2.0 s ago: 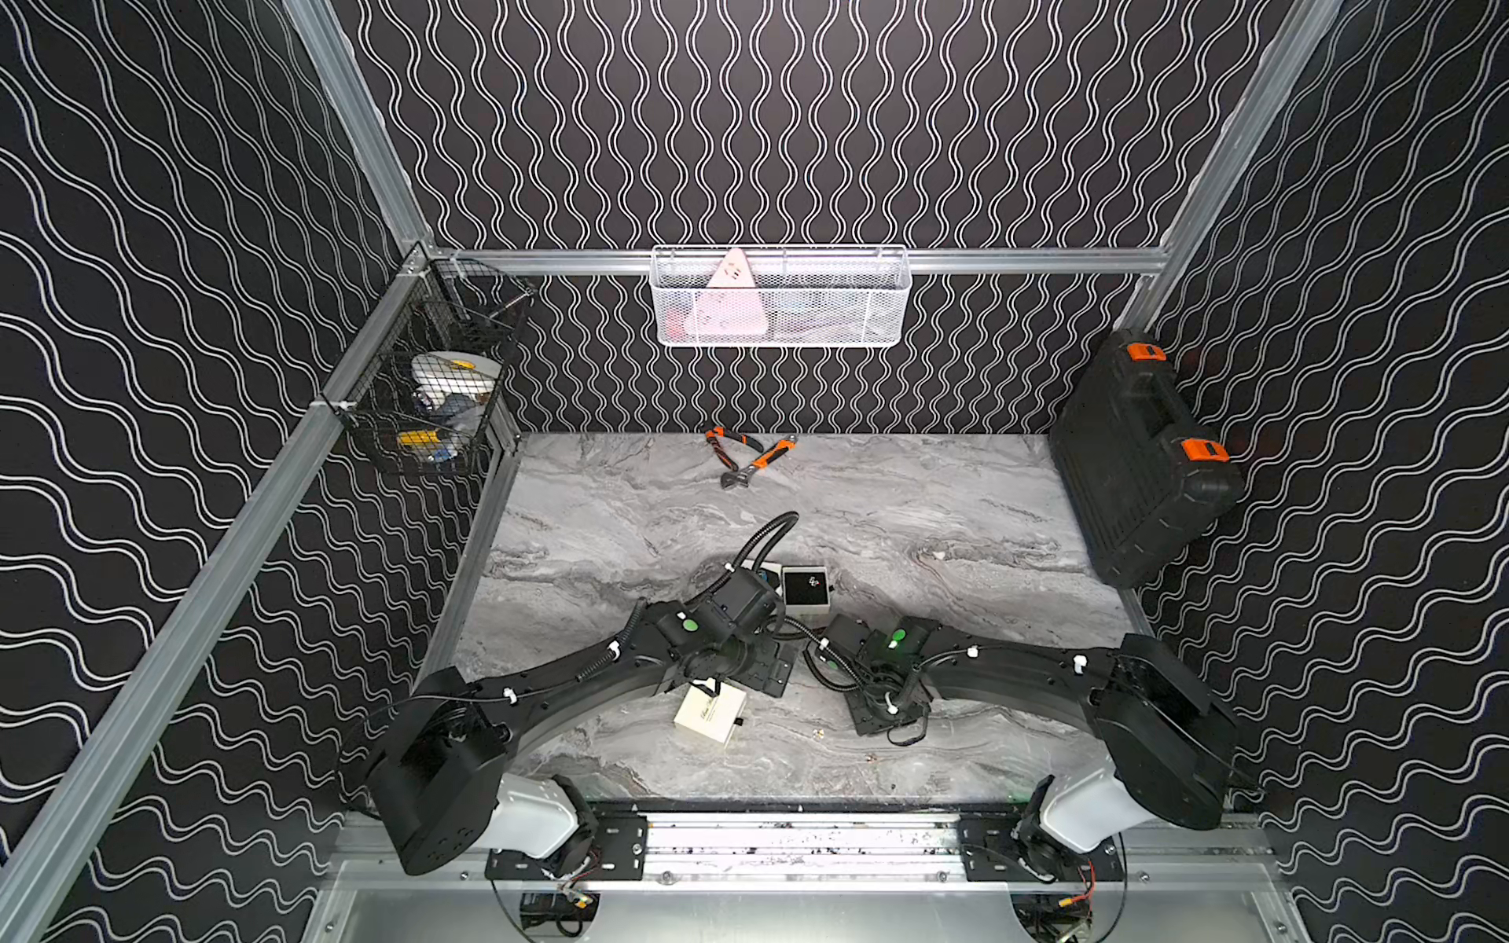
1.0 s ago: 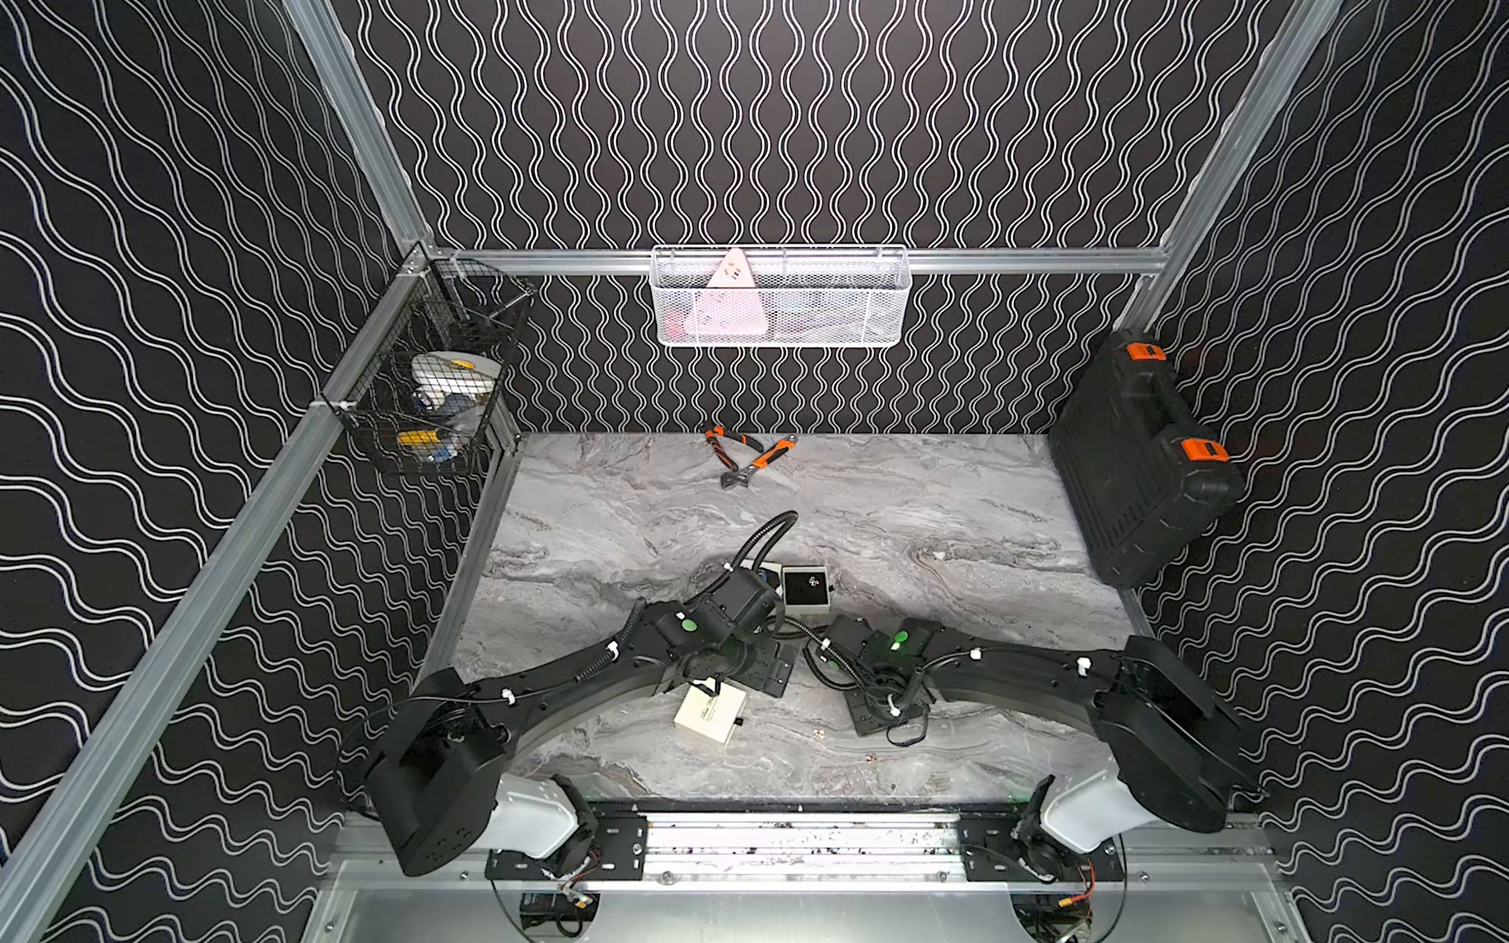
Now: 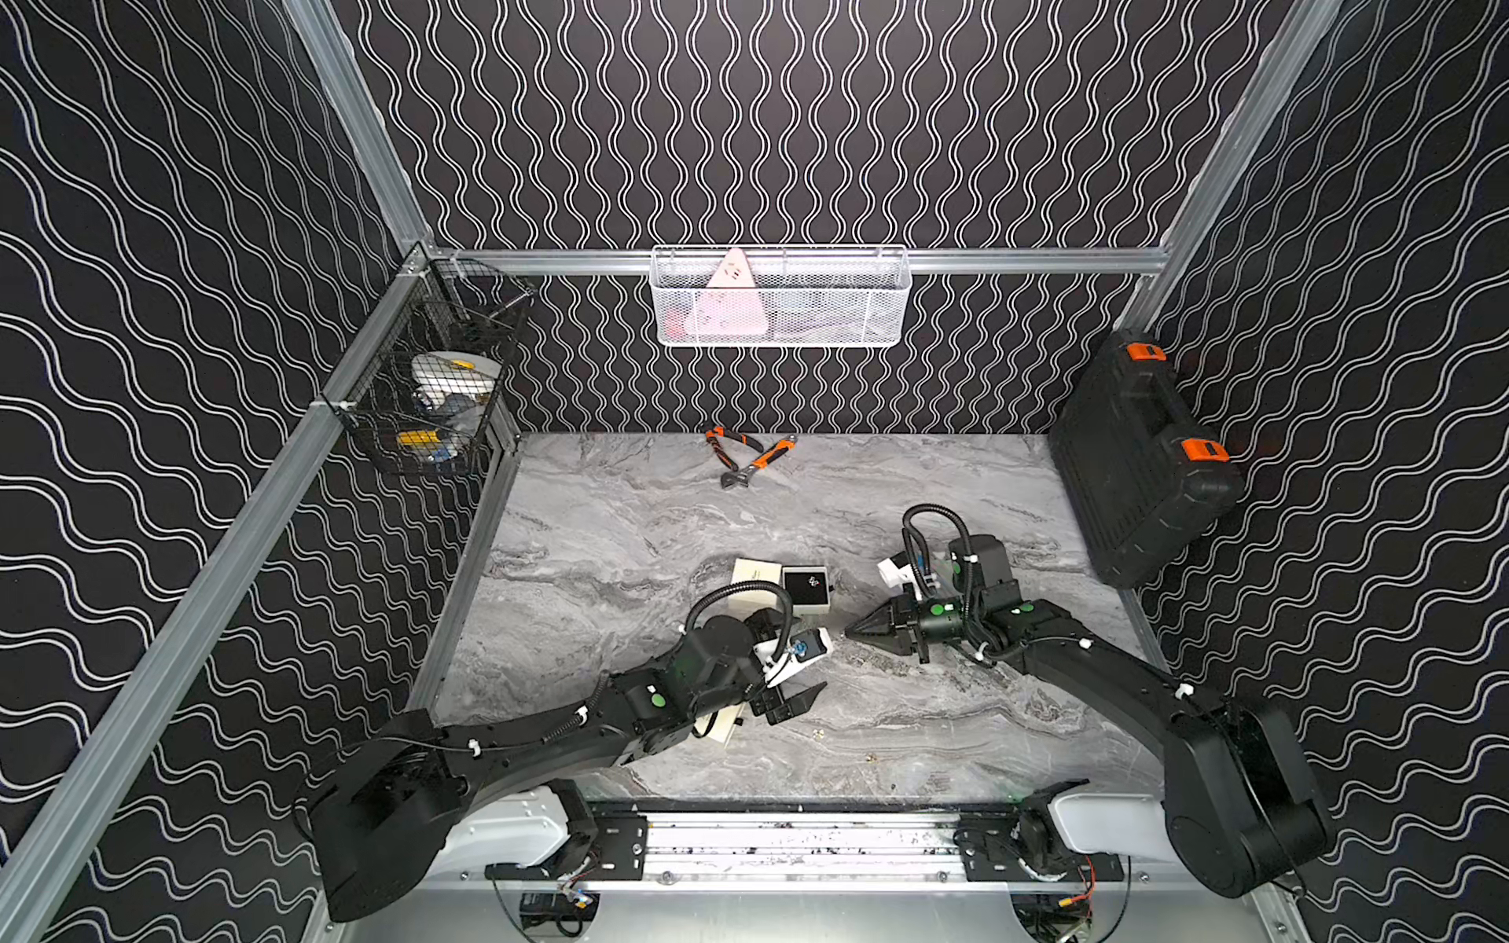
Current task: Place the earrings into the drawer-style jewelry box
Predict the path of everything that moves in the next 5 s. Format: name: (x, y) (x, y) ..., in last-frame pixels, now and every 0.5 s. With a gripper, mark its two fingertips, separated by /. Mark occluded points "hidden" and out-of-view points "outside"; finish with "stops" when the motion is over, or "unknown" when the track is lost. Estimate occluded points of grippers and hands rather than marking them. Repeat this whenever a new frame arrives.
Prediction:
robot's left gripper: (800, 622)/(824, 685) (826, 617)/(838, 666) (827, 616)/(838, 657) (828, 621)/(835, 650) (827, 627)/(833, 649) (827, 628)/(832, 649) (826, 627)/(831, 647) (827, 626)/(833, 649) (828, 634)/(833, 650) (826, 640)/(827, 642) (821, 640)/(822, 643)

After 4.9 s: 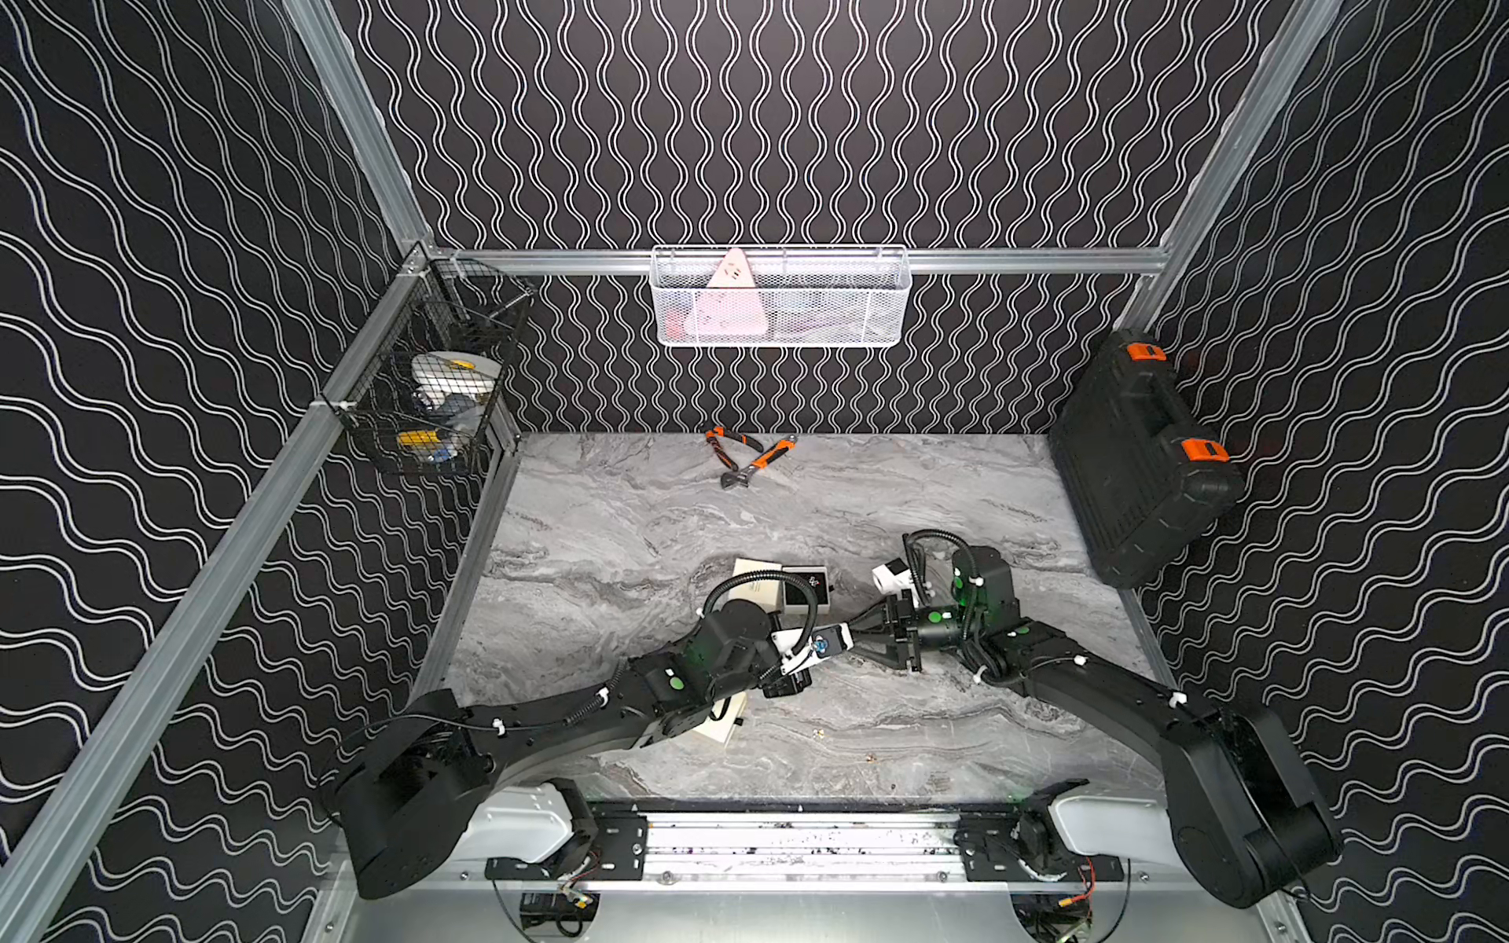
small earring: hidden (846, 618) (849, 587) (854, 552) (855, 562) (852, 569) (849, 576) (843, 582) stops
robot's left gripper: (824, 637)/(825, 640) (826, 644)/(827, 646) (834, 615)/(834, 618) (844, 592)/(844, 594) (839, 586)/(838, 588) stops
robot's right gripper: (839, 629)/(842, 643) (847, 615)/(852, 627) (851, 583)/(855, 596) (855, 544)/(859, 556) (858, 564)/(863, 576) (854, 586)/(857, 594) (851, 577)/(853, 583) (847, 583)/(847, 587) stops

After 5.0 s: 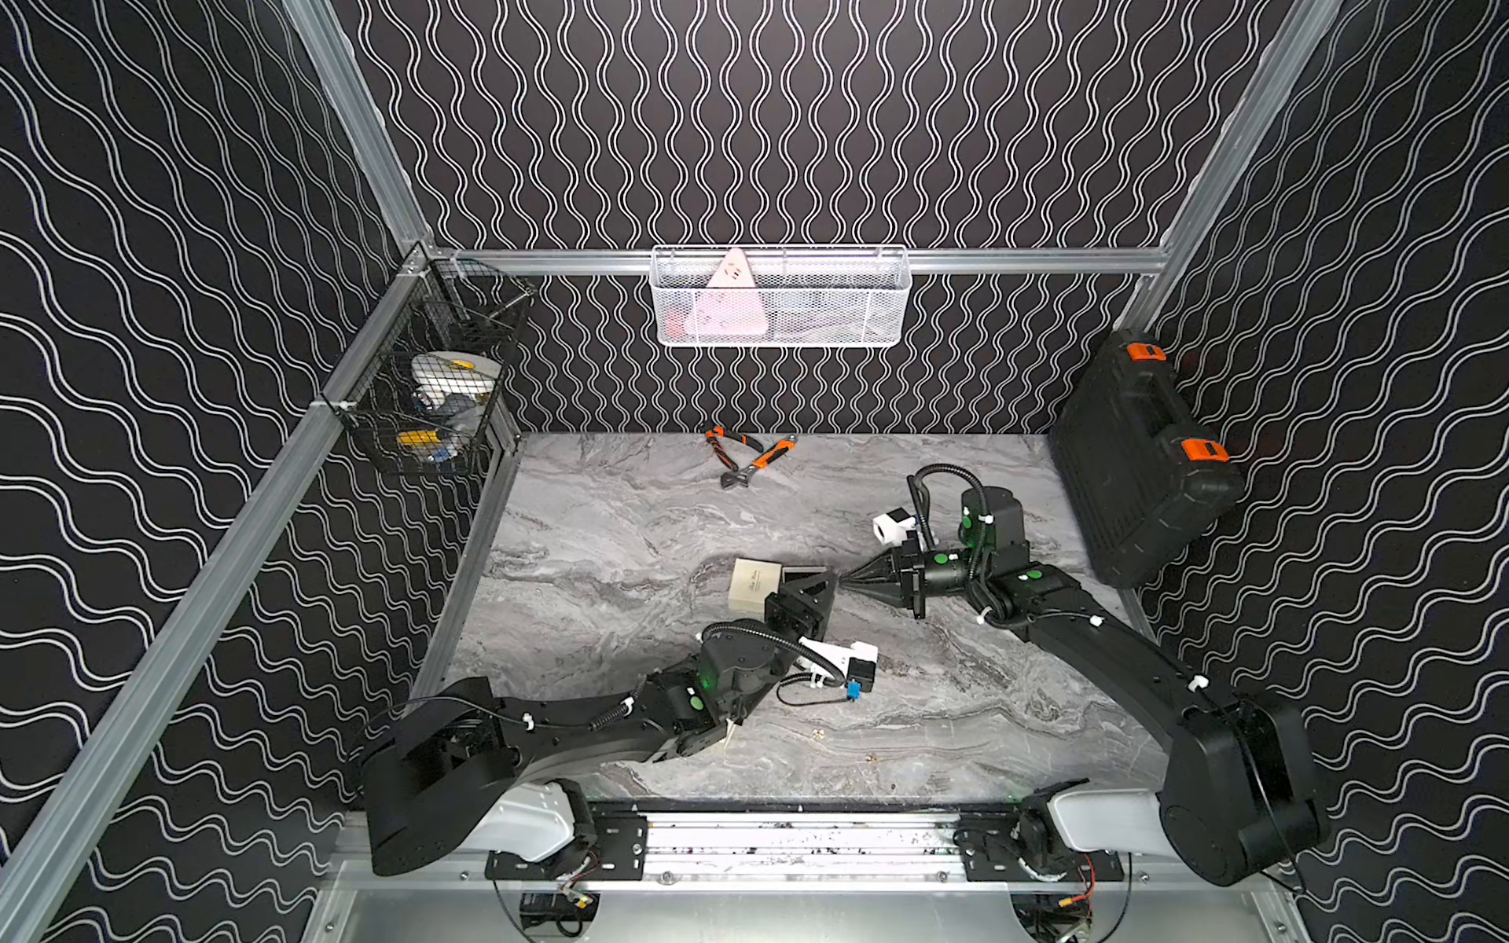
robot's left gripper: (833, 574)/(830, 594) (785, 543)/(809, 597) (715, 533)/(770, 571) (718, 557)/(774, 576) stops
robot's right gripper: (841, 581)/(841, 582) (839, 570)/(839, 570) (814, 583)/(814, 583) (814, 583)/(814, 584) (799, 587)/(799, 587) (799, 587)/(800, 587) (799, 587)/(799, 588) (800, 586)/(800, 586) (799, 588)/(800, 588) (801, 582)/(808, 587) (797, 569)/(805, 574)

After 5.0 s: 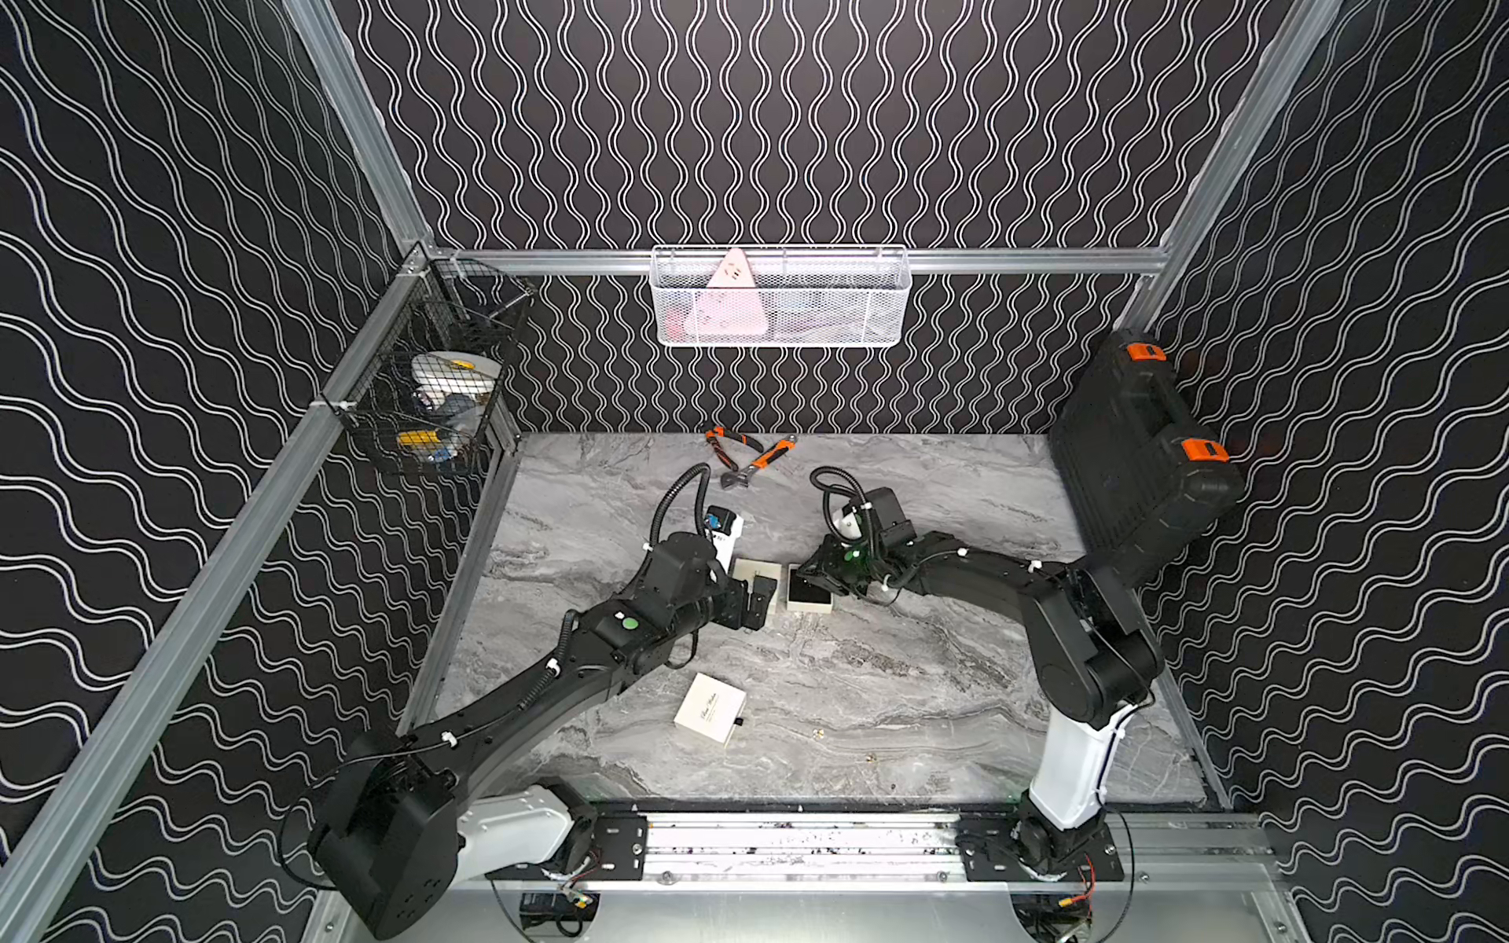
robot's left gripper: (719, 567)/(774, 584) (696, 560)/(752, 567) (700, 573)/(752, 570) (720, 584)/(768, 577) (728, 585)/(774, 578) (722, 579)/(770, 572) (707, 573)/(757, 566) (727, 583)/(773, 572) (731, 591)/(774, 577) stops
robot's right gripper: (798, 571)/(805, 577) (856, 559)/(868, 566) (848, 578)/(861, 586) (829, 575)/(841, 582) (824, 579)/(831, 584) (828, 579)/(830, 580) (838, 584)/(839, 584) (826, 587)/(827, 587) (823, 583)/(824, 583) (821, 573)/(822, 573) (819, 569)/(820, 569)

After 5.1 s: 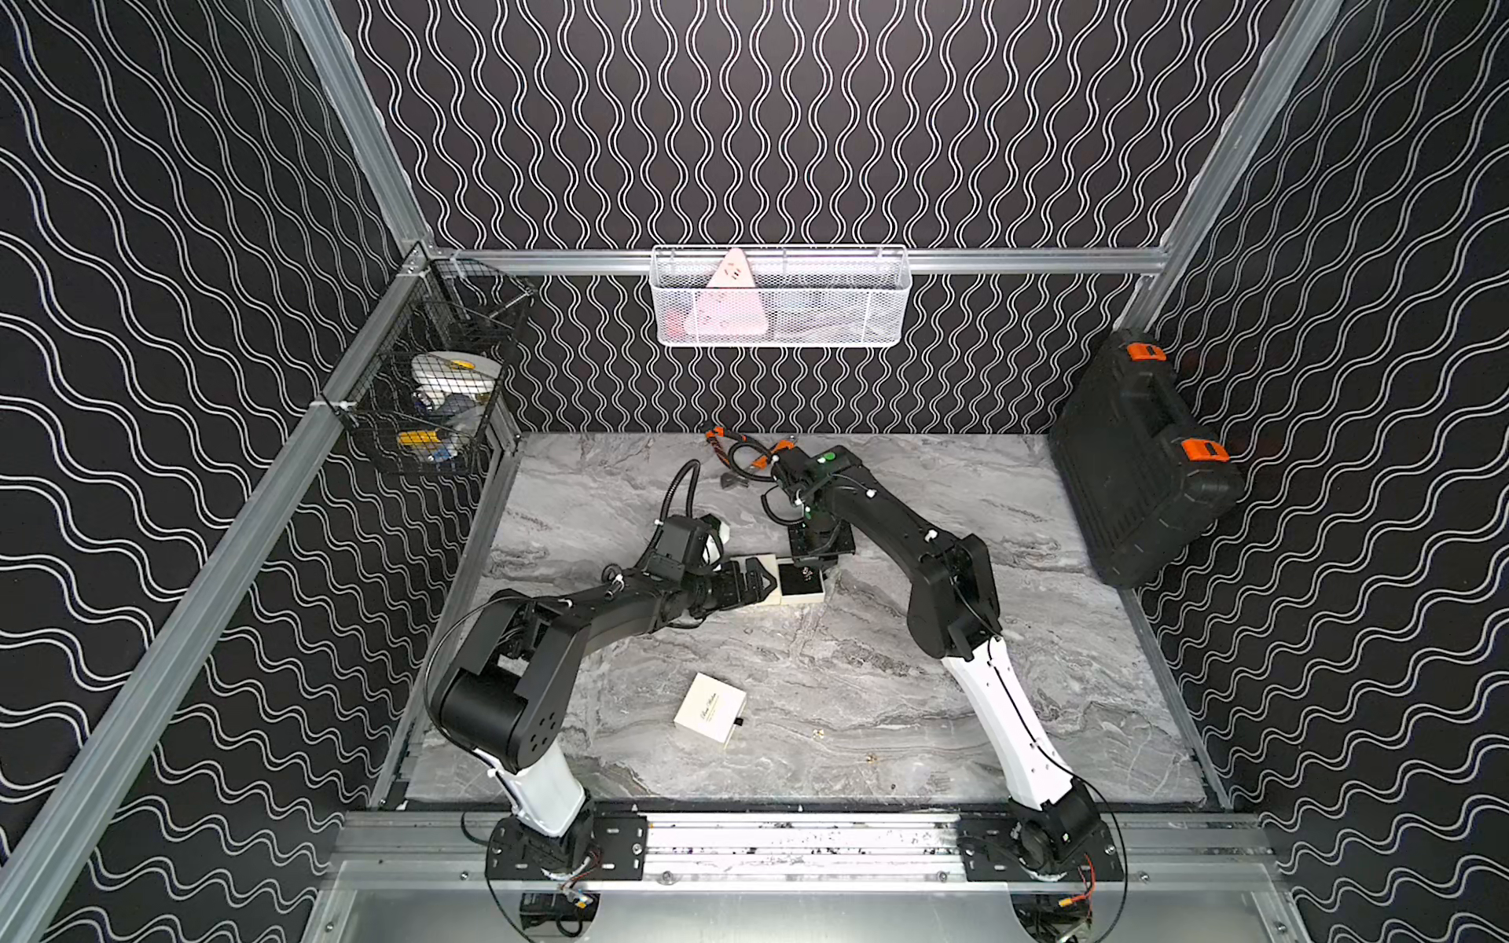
robot's right gripper: (818, 570)/(819, 570) (815, 565)/(816, 565) (819, 562)/(821, 562) (827, 552)/(828, 552) (817, 557)/(818, 557) (809, 563)/(810, 563) (808, 573)/(809, 573) (804, 580)/(805, 580) (796, 584)/(798, 584) (800, 573)/(821, 573) (782, 592)/(805, 599)

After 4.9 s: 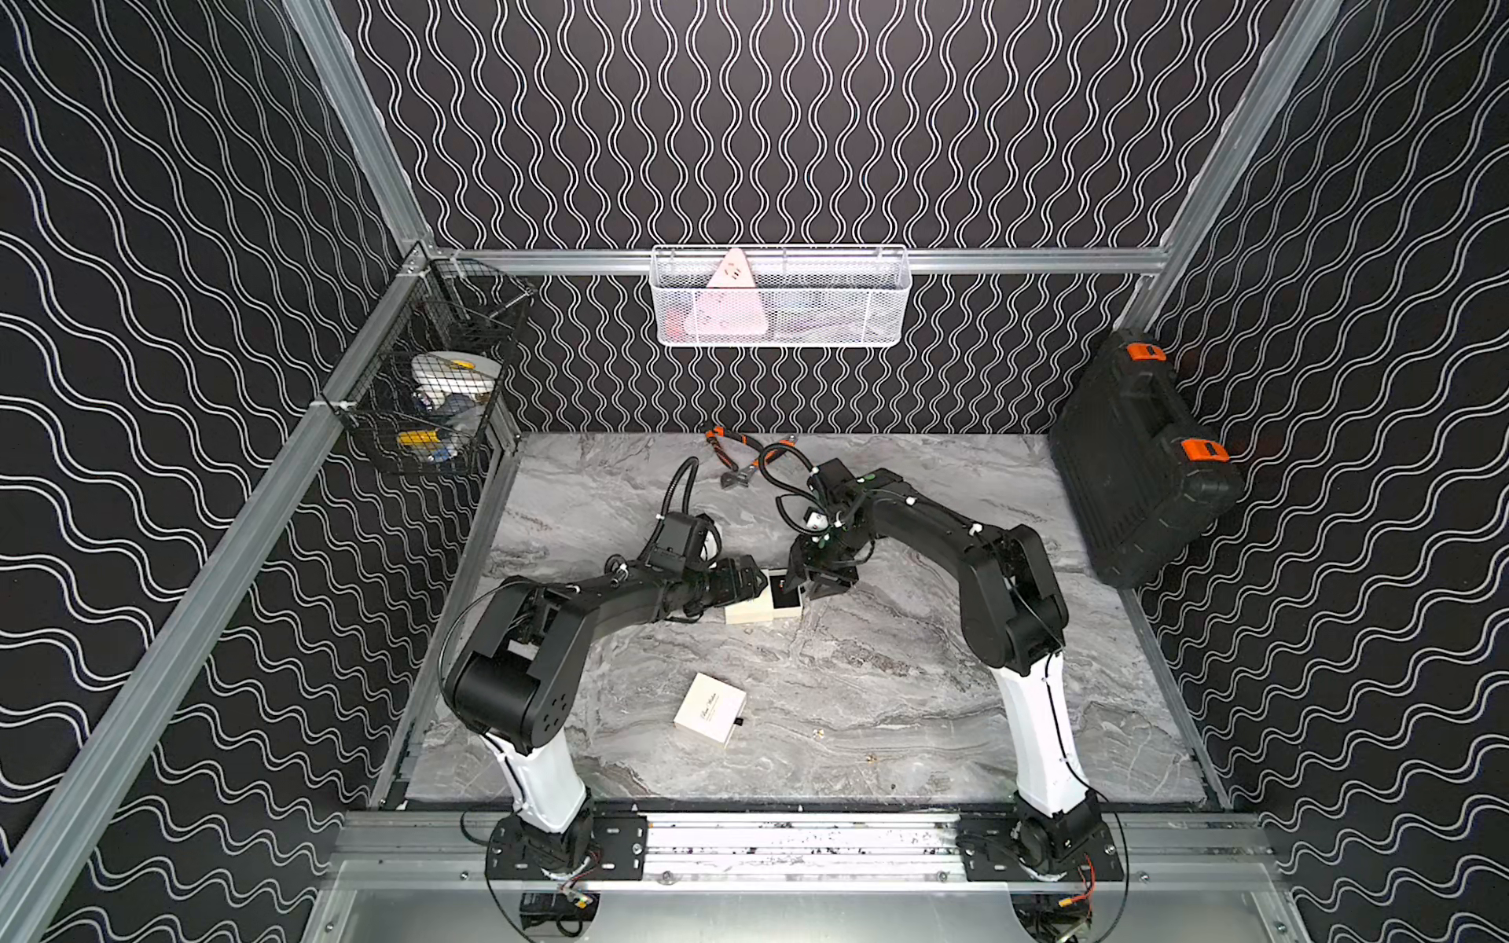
cream jewelry box sleeve: (747, 596) (764, 594) (780, 581) (800, 566) (820, 557) stops
cream jewelry box with pull tab: (710, 707) (710, 707) (710, 707) (710, 707) (710, 707) (710, 707) (710, 707) (720, 709) (750, 703) (770, 695) (776, 690)
robot's left gripper: (721, 595)/(766, 581) (742, 590)/(783, 574) (762, 575)/(802, 559) (777, 561)/(814, 543) (754, 547)/(792, 528) (728, 549)/(773, 534) (645, 684)/(699, 663) (678, 715)/(727, 692) (721, 706)/(770, 690) (747, 685)/(795, 670) (746, 655)/(795, 643)
robot's right gripper: (785, 590)/(810, 596) (777, 590)/(797, 598) (793, 577)/(809, 585) (806, 555)/(821, 563) (834, 546)/(856, 559) (841, 541)/(865, 553) (783, 708)/(810, 696) (784, 712)/(811, 703) (784, 695)/(807, 699) (780, 668)/(799, 675) (802, 636)/(819, 643)

